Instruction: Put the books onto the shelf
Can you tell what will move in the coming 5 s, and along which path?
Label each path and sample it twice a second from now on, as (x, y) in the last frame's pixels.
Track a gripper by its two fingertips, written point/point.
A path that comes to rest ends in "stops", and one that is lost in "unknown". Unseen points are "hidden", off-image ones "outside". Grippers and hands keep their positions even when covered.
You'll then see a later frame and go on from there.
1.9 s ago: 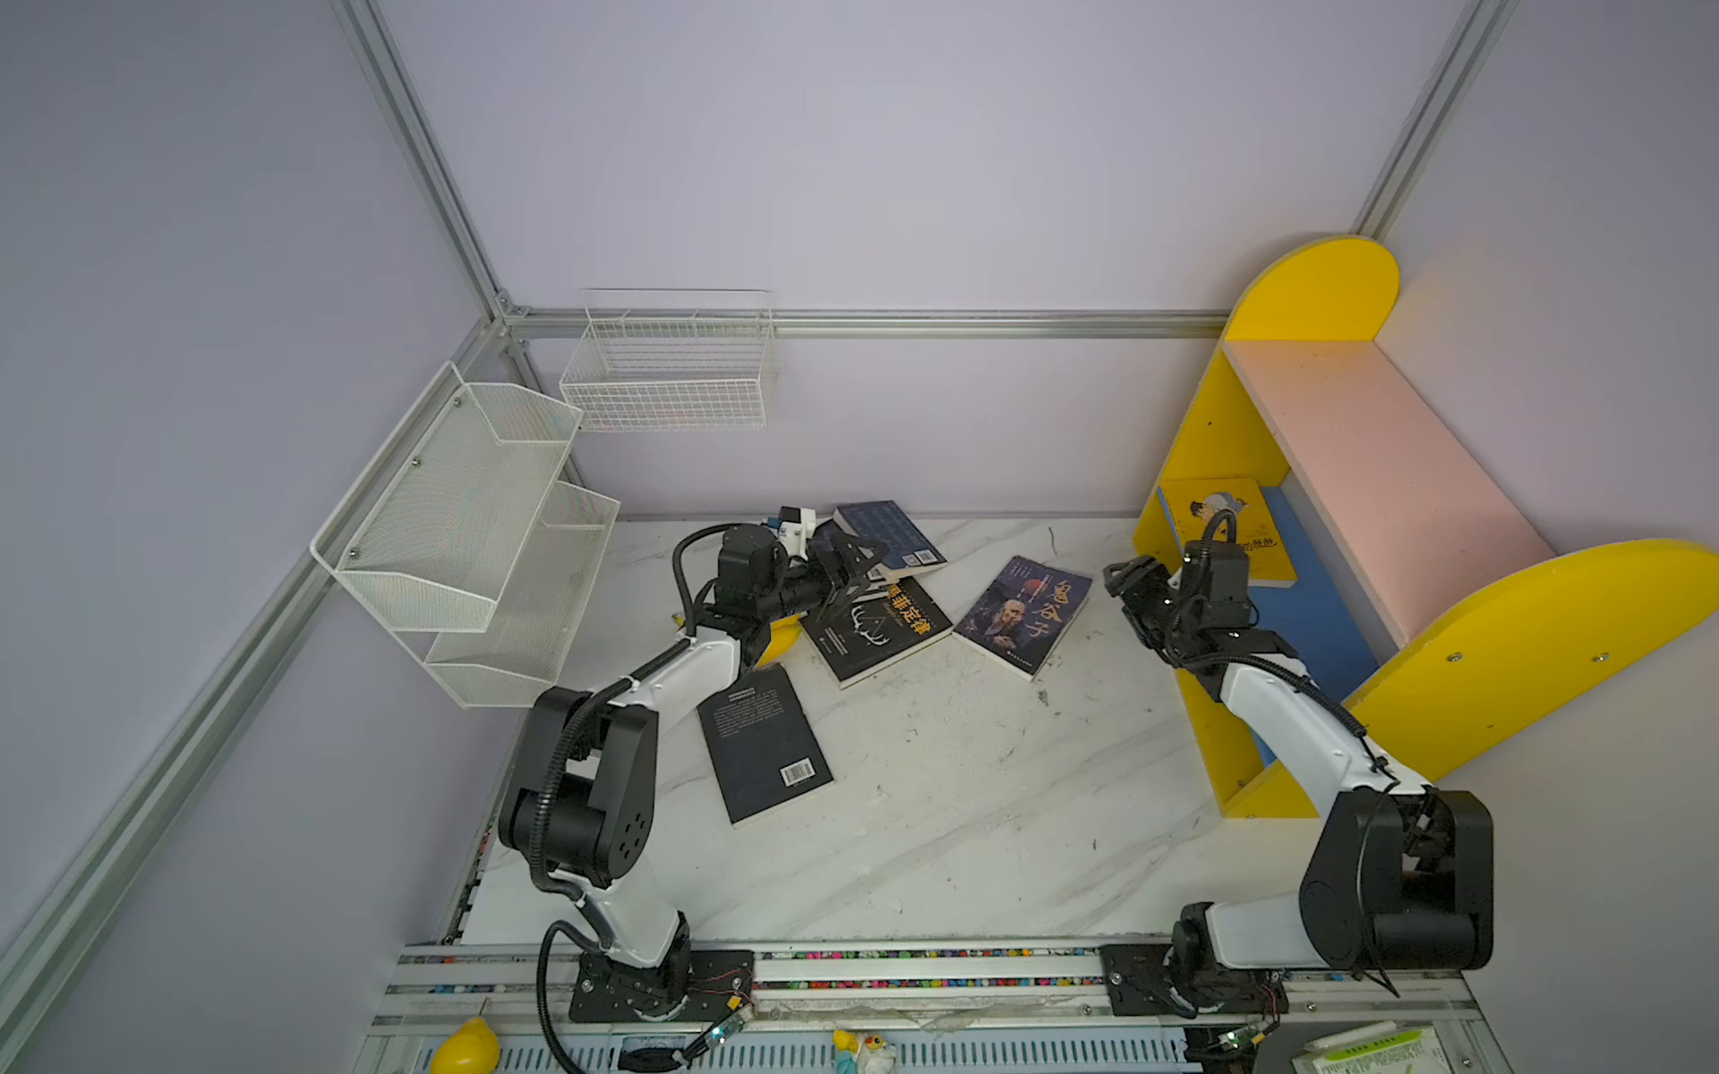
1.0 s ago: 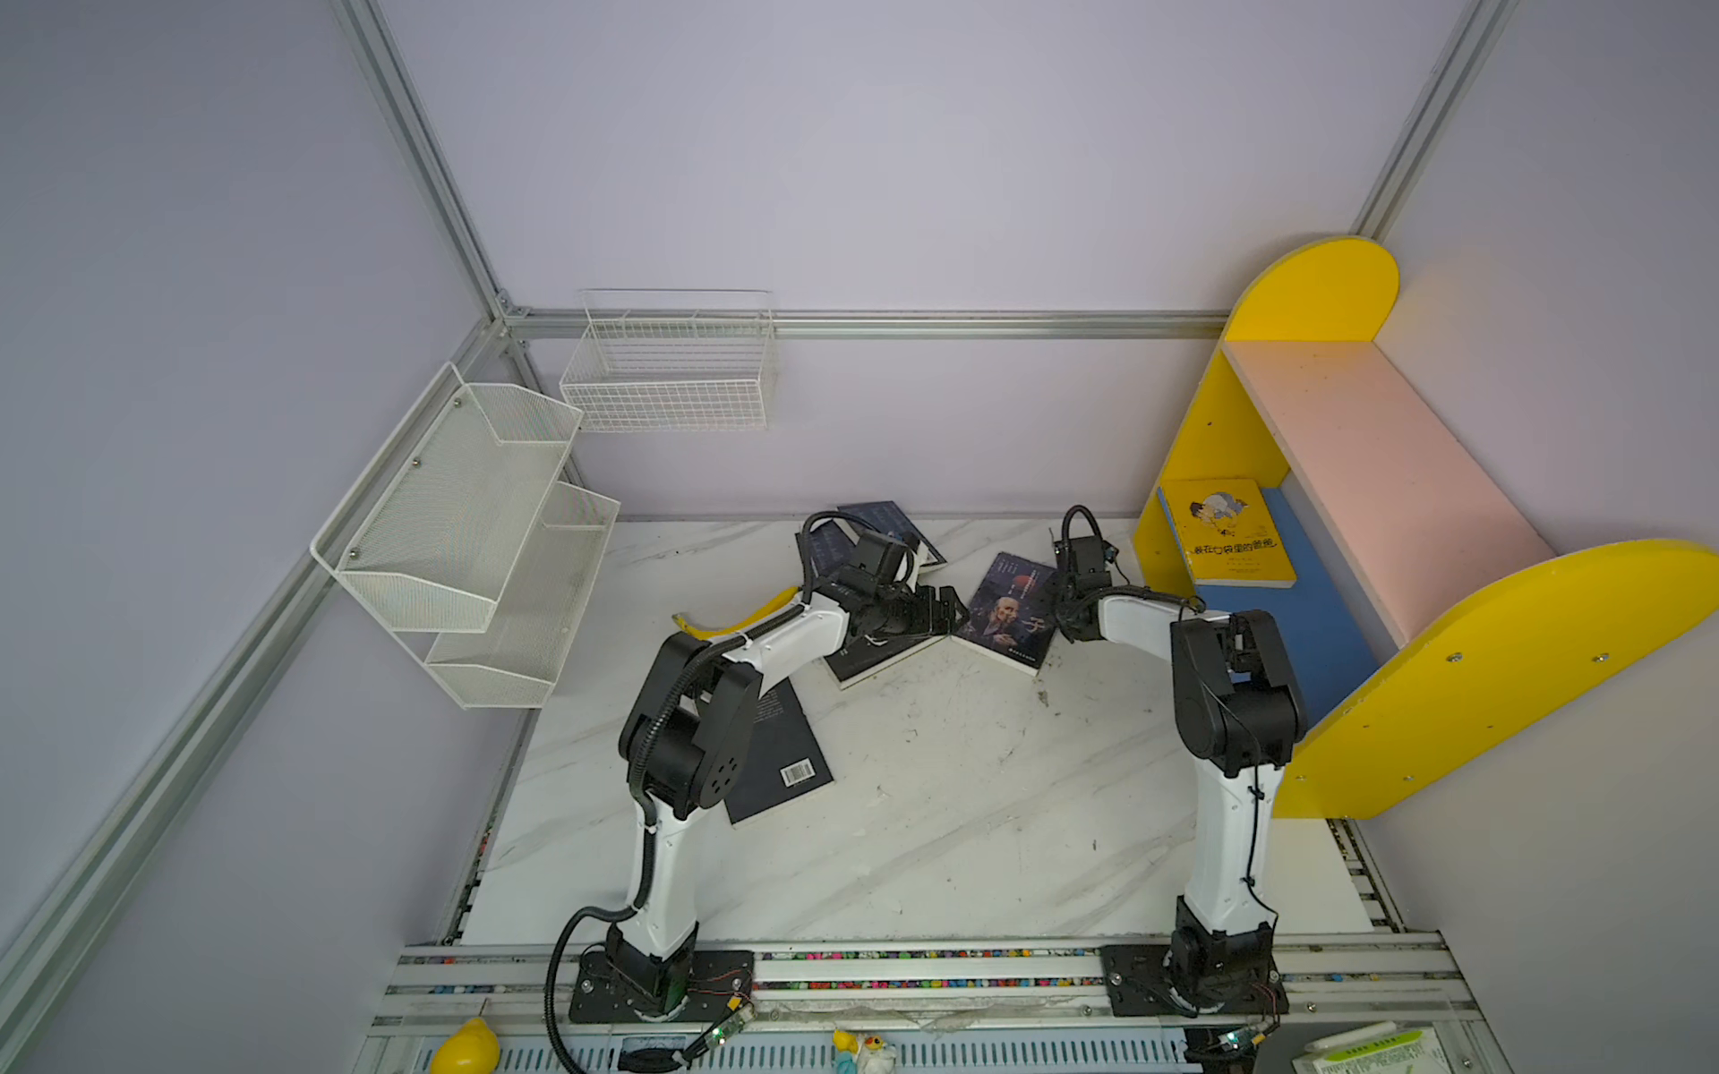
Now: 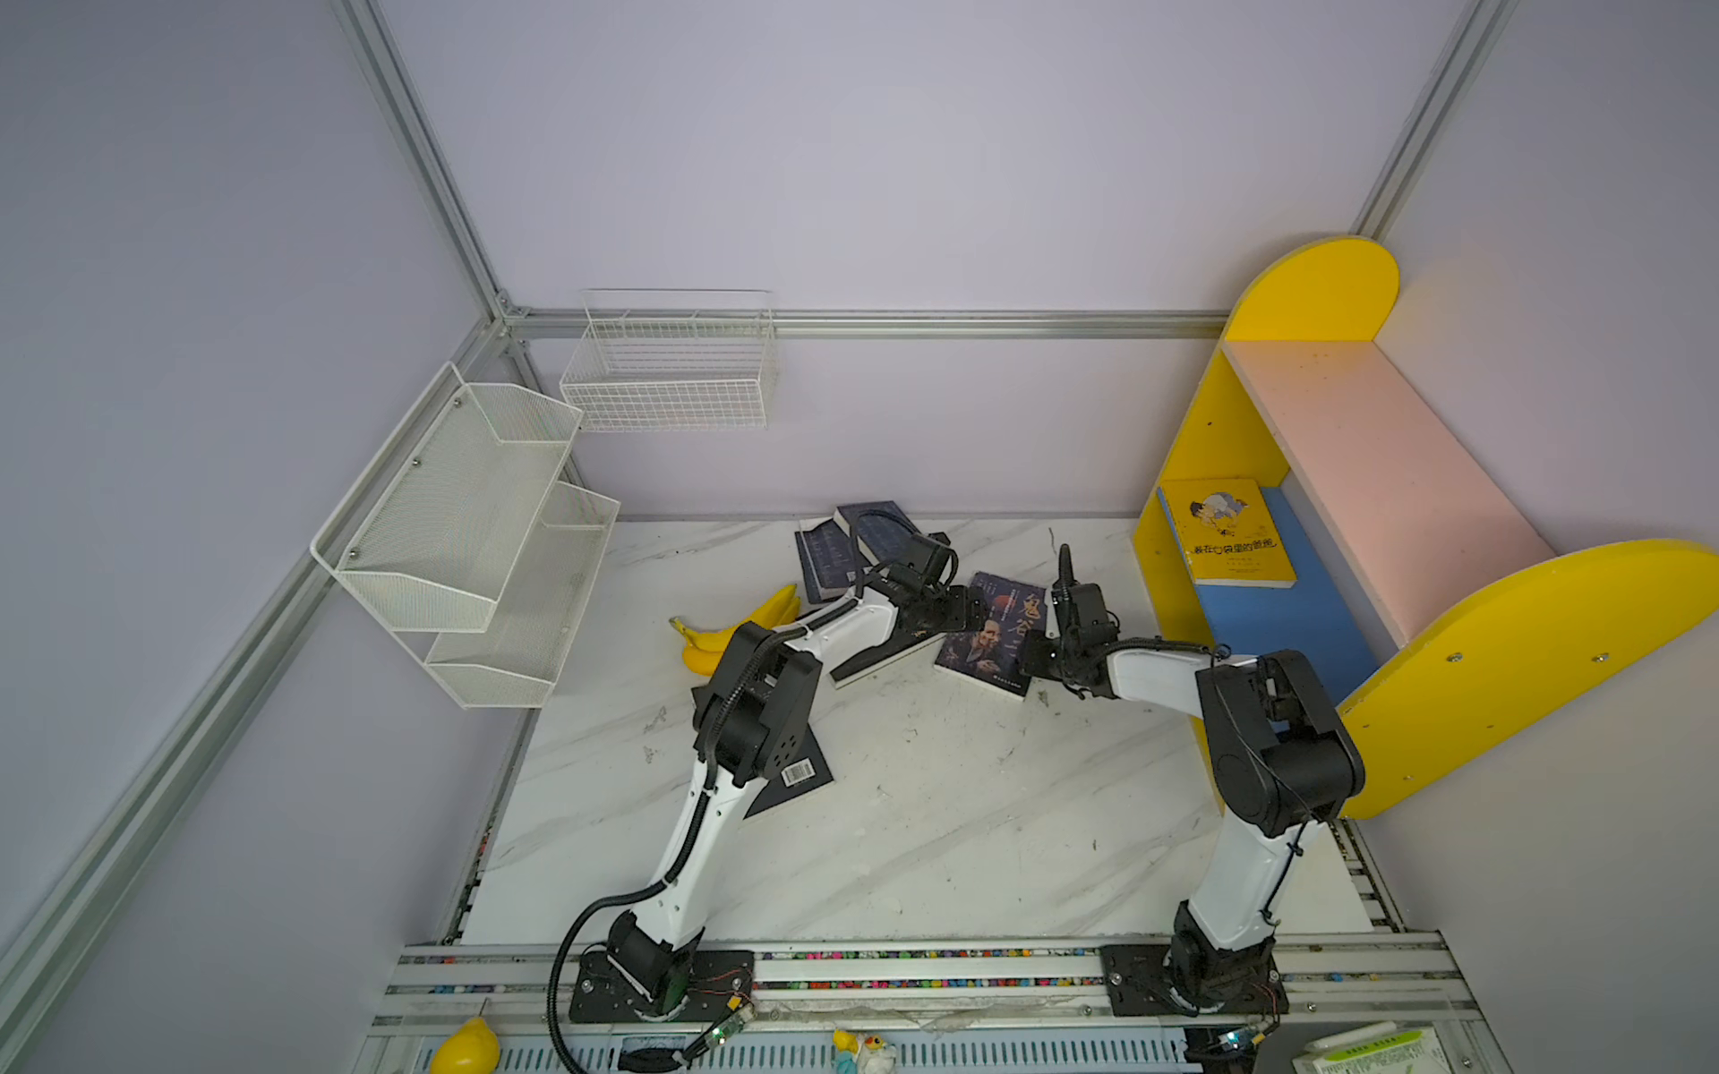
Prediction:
purple portrait book: (994, 634) (989, 647) (1005, 652) (1003, 642) (984, 631) (975, 612) (959, 470) (951, 400) (946, 364) (950, 373) (955, 385)
robot's left gripper: (941, 616)/(989, 614) (964, 619)/(1009, 617) (965, 648)/(1007, 637) (969, 632)/(986, 610) (966, 647)/(977, 633) (960, 640)/(965, 636) (949, 494)/(953, 490) (951, 436)/(953, 432) (941, 401)/(943, 396) (950, 405)/(952, 400) (950, 425)/(952, 419)
robot's right gripper: (1015, 655)/(1036, 659) (1000, 676)/(1032, 682) (1017, 667)/(1051, 679) (1019, 655)/(1043, 664) (1000, 643)/(1023, 651) (1002, 620)/(1033, 636) (1012, 530)/(1028, 565) (978, 481)/(975, 510) (977, 445)/(967, 466) (965, 448)/(955, 470) (965, 437)/(959, 455)

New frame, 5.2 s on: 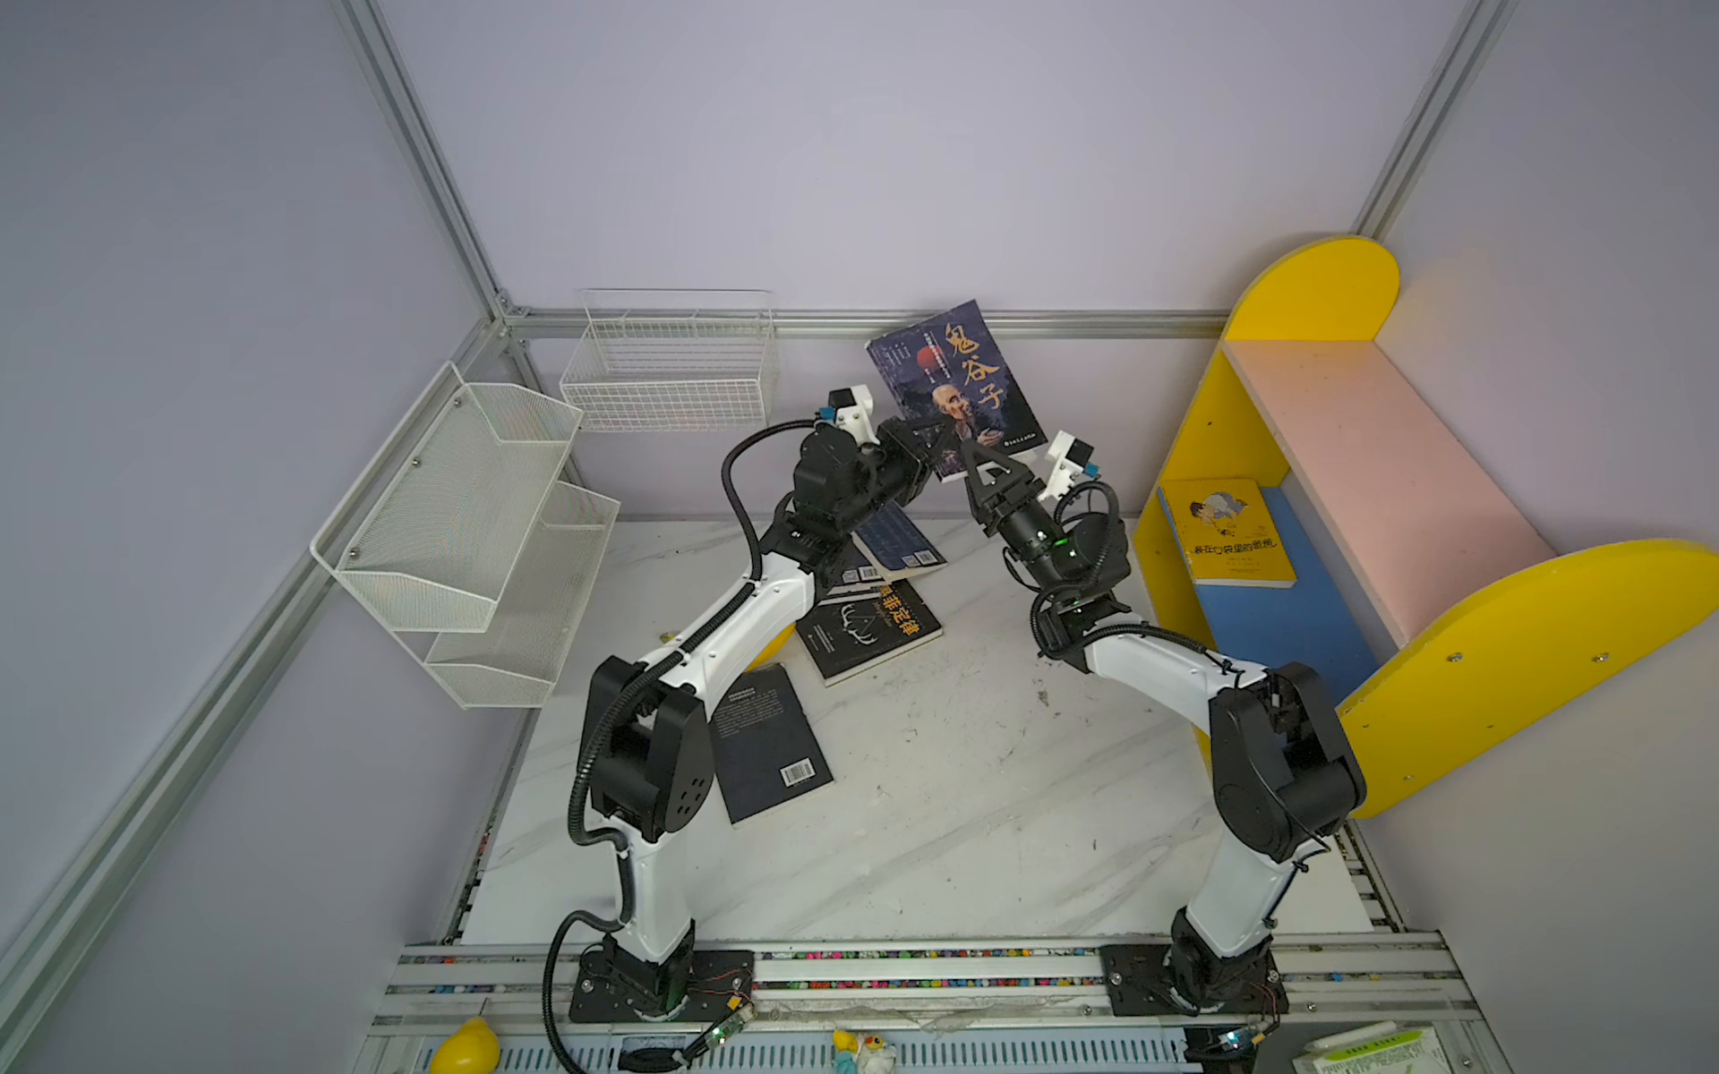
purple portrait book: (956, 389) (1008, 372) (1150, 339) (1196, 330) (1175, 425) (1193, 488) (1246, 484) (1236, 495) stops
robot's left gripper: (951, 425)/(953, 419) (912, 436)/(932, 406) (846, 444)/(876, 417) (865, 470)/(892, 444) (881, 489)/(904, 461) stops
robot's right gripper: (963, 444)/(961, 453) (987, 431)/(987, 438) (1155, 355)/(1156, 364) (1175, 382)/(1177, 391) (1103, 530)/(1105, 539) (1179, 530)/(1179, 538) (1227, 516)/(1226, 524) (1222, 515)/(1222, 524) (1229, 521)/(1229, 529) stops

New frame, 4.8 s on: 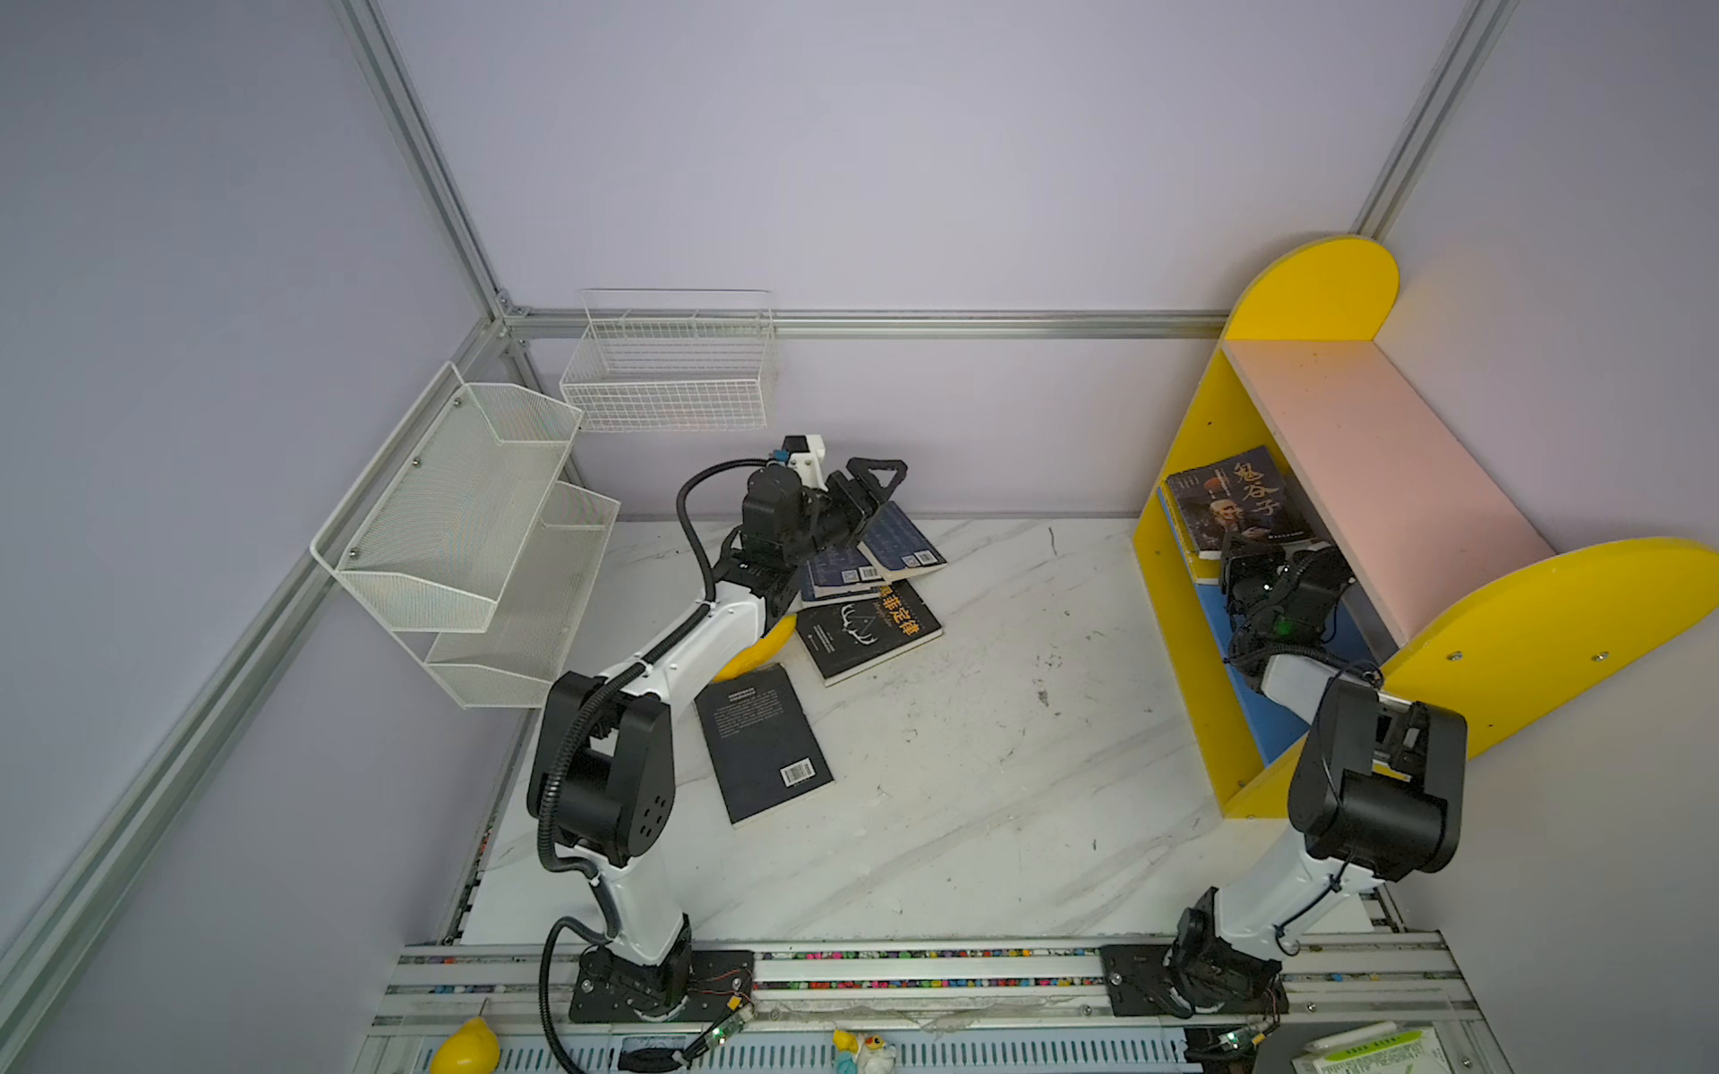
robot's right gripper: (1229, 534)/(1229, 542) (1227, 534)/(1228, 558) (1232, 529)/(1241, 566) (1232, 546)/(1241, 572) (1219, 548)/(1229, 573) (1218, 535)/(1235, 575) (1225, 552)/(1247, 595) (1191, 563)/(1226, 594) stops

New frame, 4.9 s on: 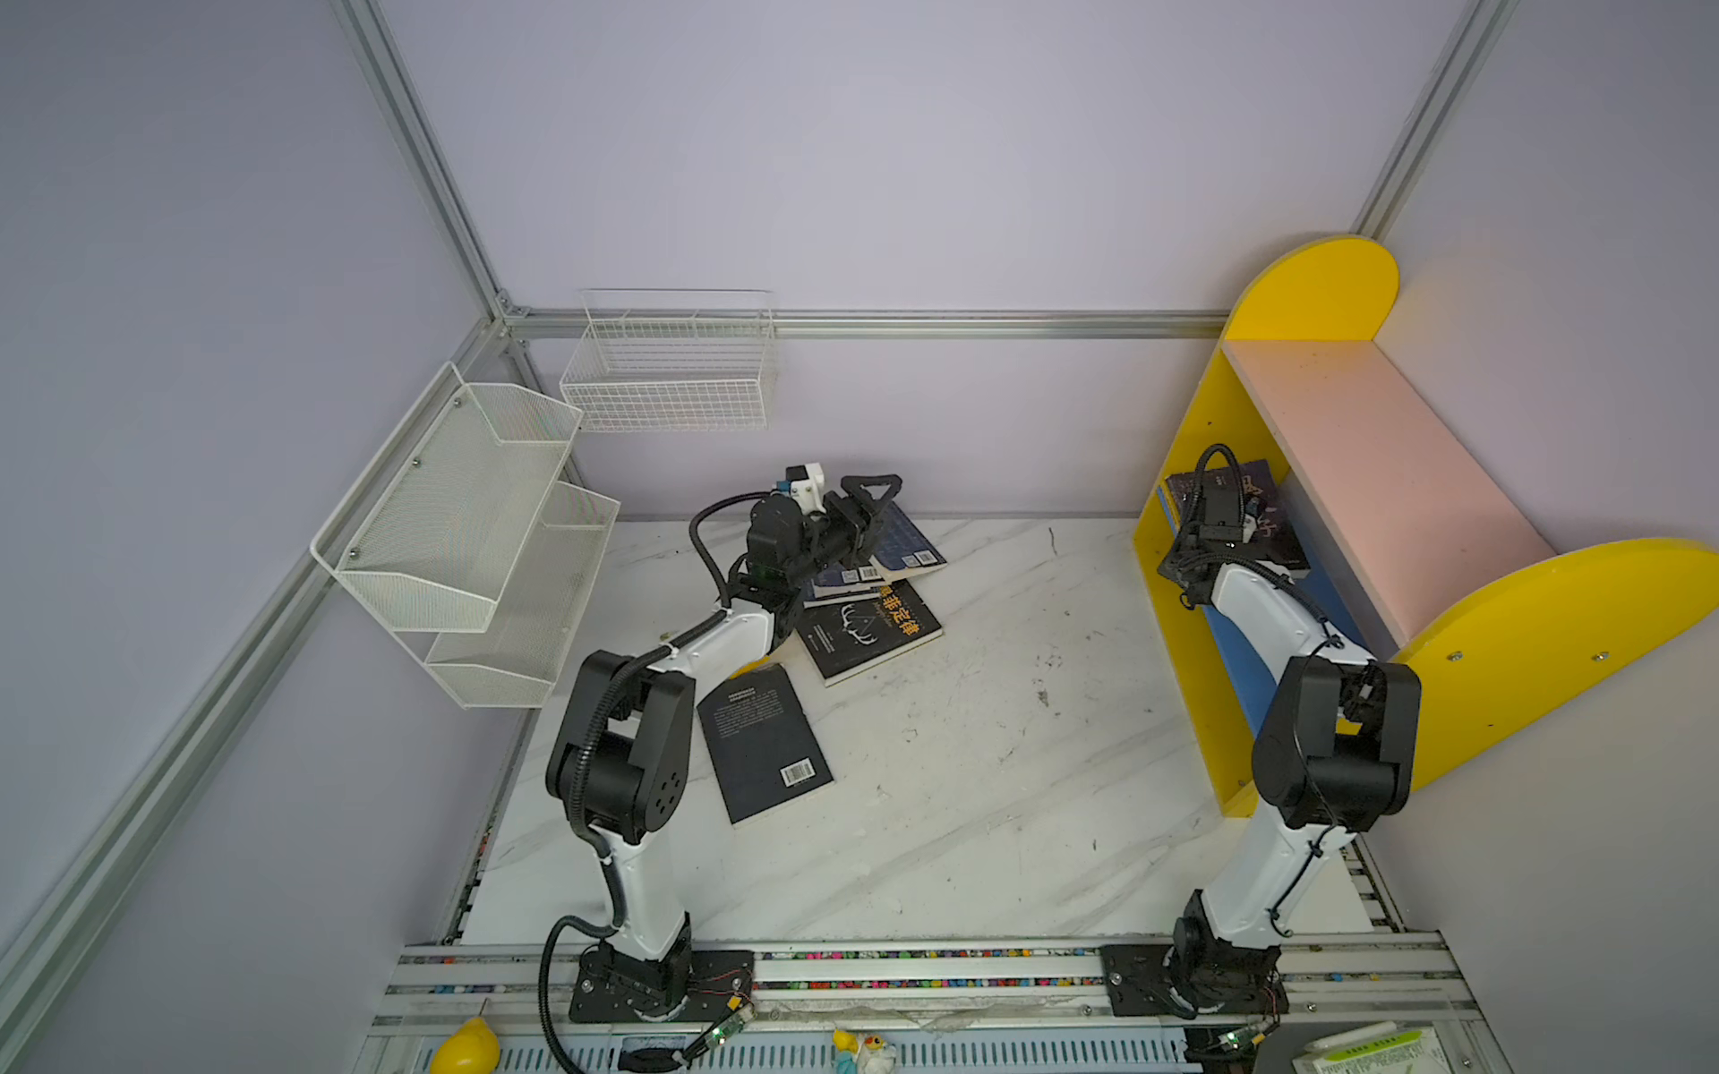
black book with orange title: (870, 628) (870, 628) (870, 628) (870, 628) (869, 628) (868, 628) (868, 628) (880, 629) (915, 630) (923, 627) (930, 622)
yellow banana bunch: (733, 636) (733, 636) (733, 636) (733, 636) (733, 636) (733, 636) (730, 637) (694, 640) stops
robot's left gripper: (890, 515)/(899, 480) (889, 516)/(897, 481) (886, 515)/(894, 480) (879, 533)/(894, 499) (827, 597)/(866, 570) (821, 598)/(861, 574) (796, 602)/(841, 583) (803, 609)/(847, 597) (871, 639)/(916, 632) (867, 639)/(908, 628) (896, 621)/(923, 595)
robot's right gripper: (1187, 564)/(1225, 586) (1187, 567)/(1226, 590) (1176, 558)/(1221, 590) (1138, 507)/(1179, 533) (973, 537)/(1008, 550) (927, 542)/(956, 553) (909, 607)/(940, 615) (923, 607)/(958, 615) (943, 613)/(980, 627) (954, 632)/(981, 640) (963, 633)/(971, 633)

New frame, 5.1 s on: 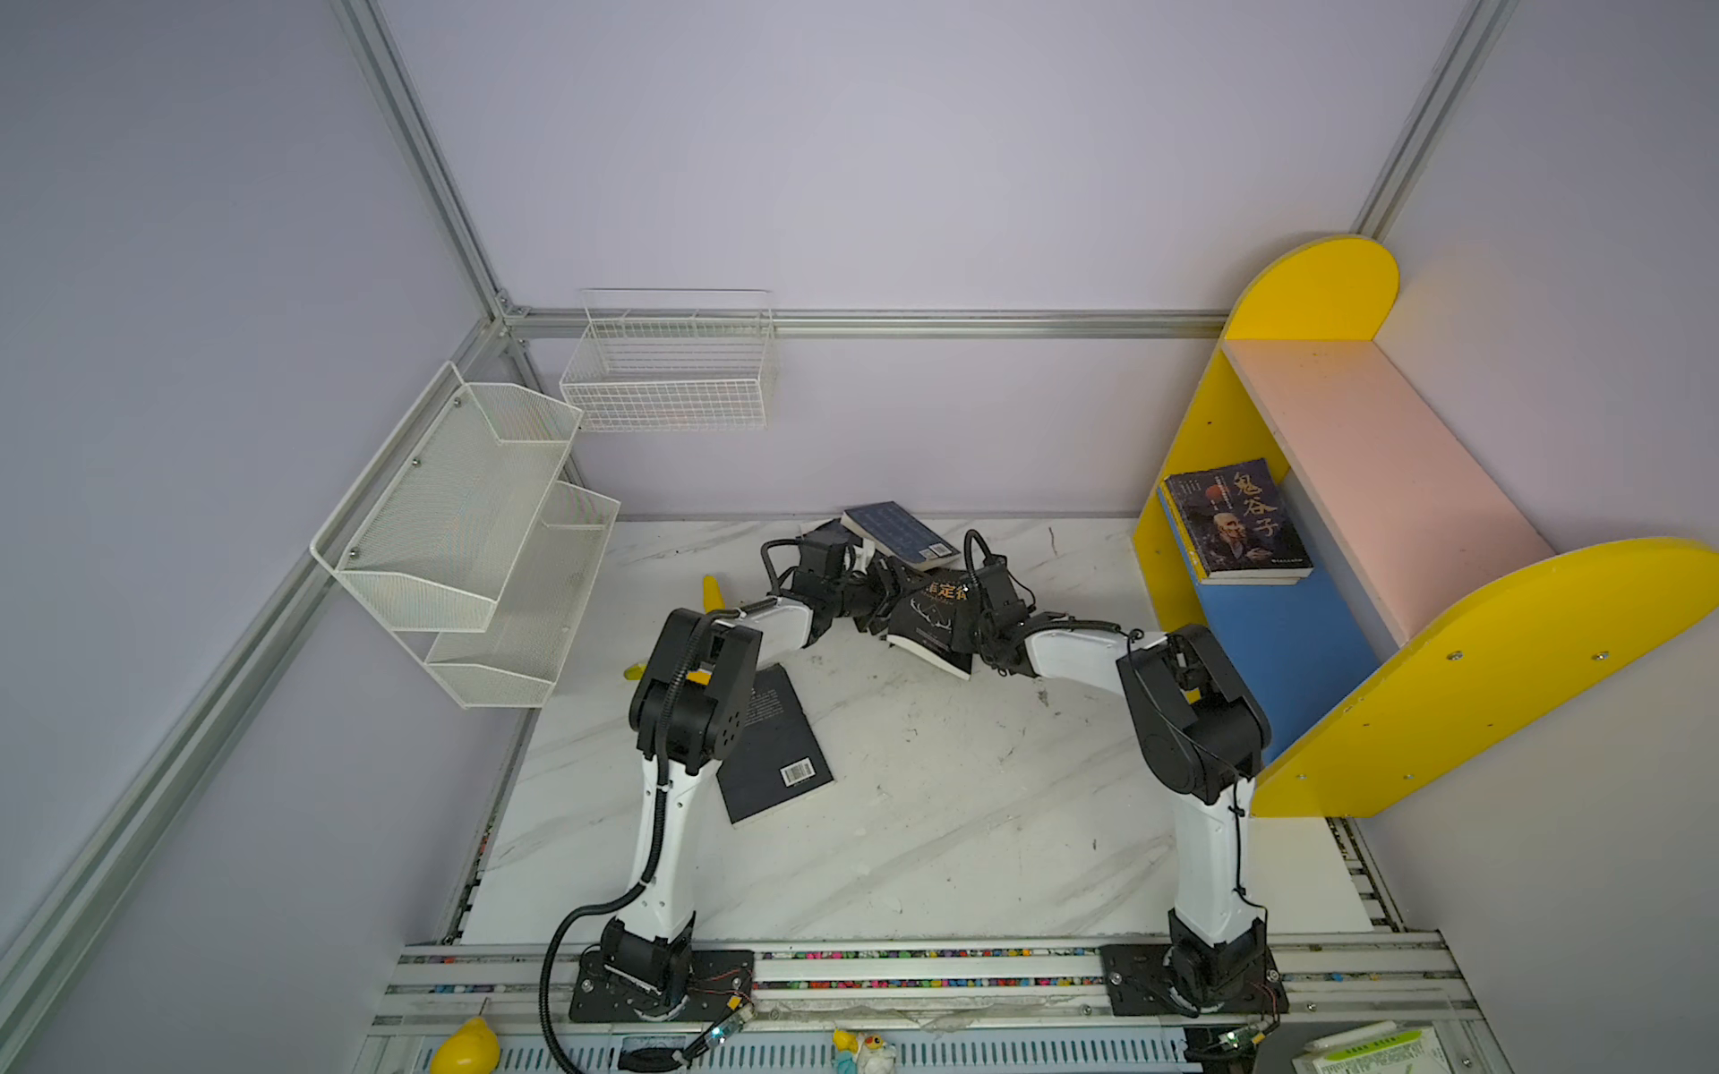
black book with orange title: (932, 620) (936, 622) (930, 620) (921, 579) (941, 426) (952, 380) (964, 375) (1023, 367) (1150, 356) (1292, 344) (1328, 353)
robot's left gripper: (913, 610)/(934, 581) (934, 632)/(949, 608) (926, 635)/(931, 630) (908, 607)/(914, 603) (941, 441)/(946, 438) (953, 399)/(956, 394) (964, 407)/(967, 401) (961, 417)/(973, 401) (922, 415)/(938, 398) (917, 430)/(931, 412) (905, 426)/(916, 407)
robot's right gripper: (965, 633)/(973, 633) (968, 634)/(977, 635) (971, 654)/(982, 655) (978, 559)/(1014, 575) (995, 490)/(1014, 522) (963, 458)/(968, 480) (973, 434)/(973, 446) (1005, 428)/(1005, 435) (1163, 347)/(1165, 357) (1317, 349)/(1318, 361) (1311, 380)/(1312, 393)

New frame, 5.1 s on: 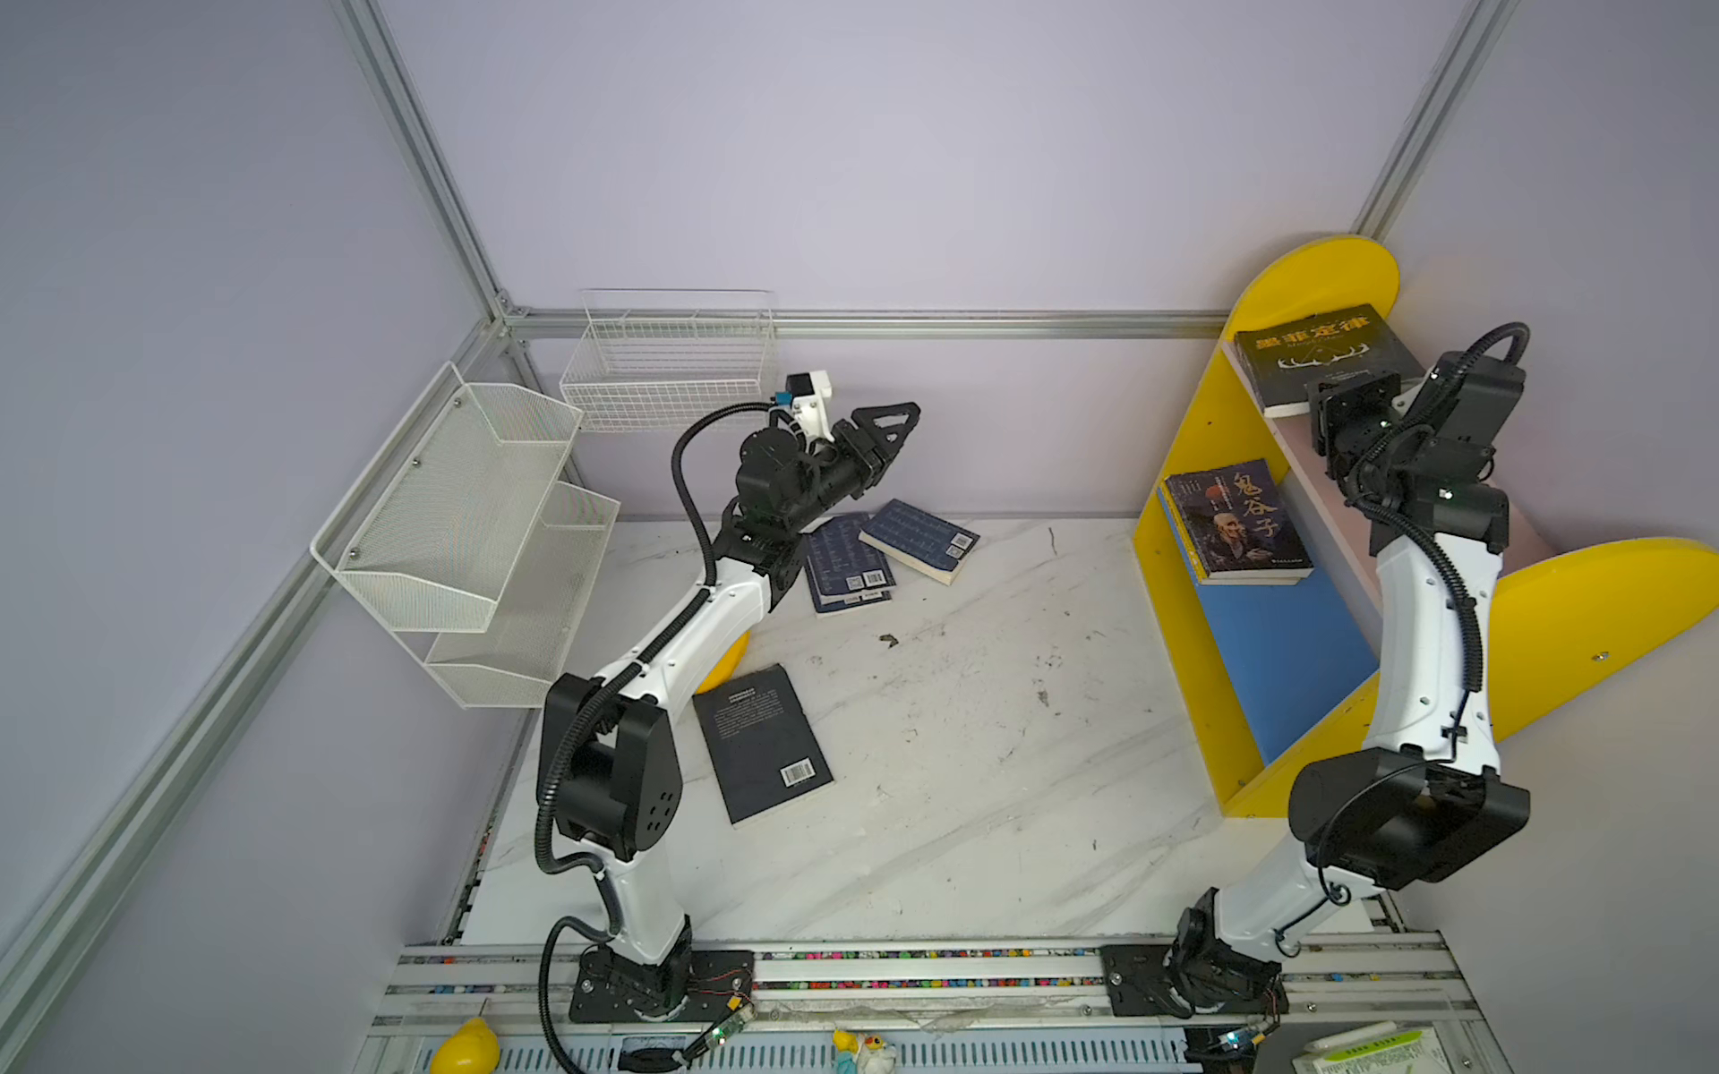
robot's right gripper: (1316, 381)/(1317, 394) (1331, 367)/(1335, 409) (1358, 383)/(1363, 424) (1346, 398)/(1347, 410) (1349, 396)/(1349, 408) (1349, 400)/(1348, 412) (1345, 395)/(1345, 407) (1345, 392)/(1345, 405) (1361, 379)/(1365, 426) (1353, 393)/(1361, 438) (1333, 389)/(1343, 431)

